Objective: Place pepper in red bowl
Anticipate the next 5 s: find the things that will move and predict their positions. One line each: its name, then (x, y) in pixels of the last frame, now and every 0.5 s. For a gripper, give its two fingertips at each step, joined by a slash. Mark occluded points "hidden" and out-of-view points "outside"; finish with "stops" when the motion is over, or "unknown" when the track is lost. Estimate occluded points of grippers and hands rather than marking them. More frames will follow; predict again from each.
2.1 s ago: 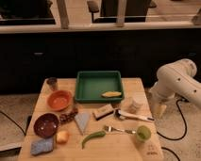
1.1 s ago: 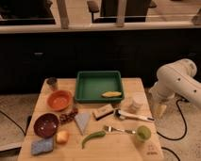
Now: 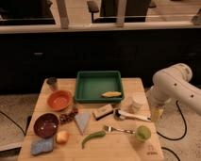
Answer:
robot's right gripper: (153, 122)/(147, 99) (149, 126)/(142, 103) (146, 131)/(138, 107) (141, 137)/(133, 111) (136, 141)/(127, 115) (130, 146)/(121, 120) (124, 149)/(115, 123) (118, 151)/(110, 125) (114, 153)/(106, 128) (113, 155)/(106, 130) (114, 156)/(106, 132)

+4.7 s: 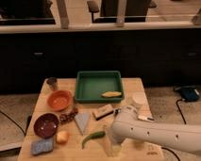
robot's right gripper: (113, 155)/(106, 131) (114, 157)/(106, 132) (114, 158)/(106, 133) (115, 159)/(107, 134) (115, 159)/(107, 134) (115, 159)/(107, 135) (112, 156)/(103, 132) (107, 151)/(97, 129) (103, 149)/(92, 127) stops

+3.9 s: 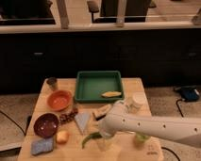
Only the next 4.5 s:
green chili pepper: (93, 137) (92, 136) (92, 134) (92, 133) (92, 132) (92, 130) (92, 129) (91, 128) (91, 126) (91, 126)
robot's right gripper: (104, 149)/(93, 127) (102, 148)/(91, 127) (102, 148)/(92, 127) (102, 148)/(92, 128) (99, 143)/(94, 132) (98, 138)/(97, 137) (99, 134)/(98, 133) (98, 129)/(97, 128) (97, 125)/(96, 124) (95, 120)/(95, 119)

